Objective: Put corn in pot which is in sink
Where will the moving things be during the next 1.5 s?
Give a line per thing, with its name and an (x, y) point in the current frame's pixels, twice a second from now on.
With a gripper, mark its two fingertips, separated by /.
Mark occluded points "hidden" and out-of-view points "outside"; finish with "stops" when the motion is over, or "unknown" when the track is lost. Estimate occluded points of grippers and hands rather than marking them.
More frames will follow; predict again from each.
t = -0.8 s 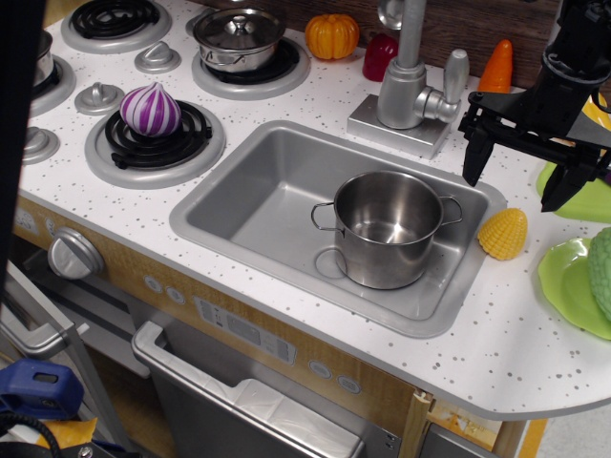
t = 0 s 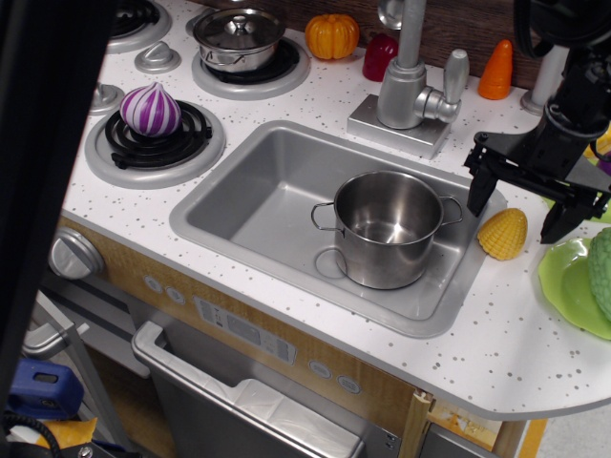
yellow toy corn: (503, 234) (495, 232) (482, 228) (427, 192)
black gripper: (475, 216)/(546, 243) (469, 221)/(531, 247) (461, 219)/(510, 242) (410, 183)/(448, 203)

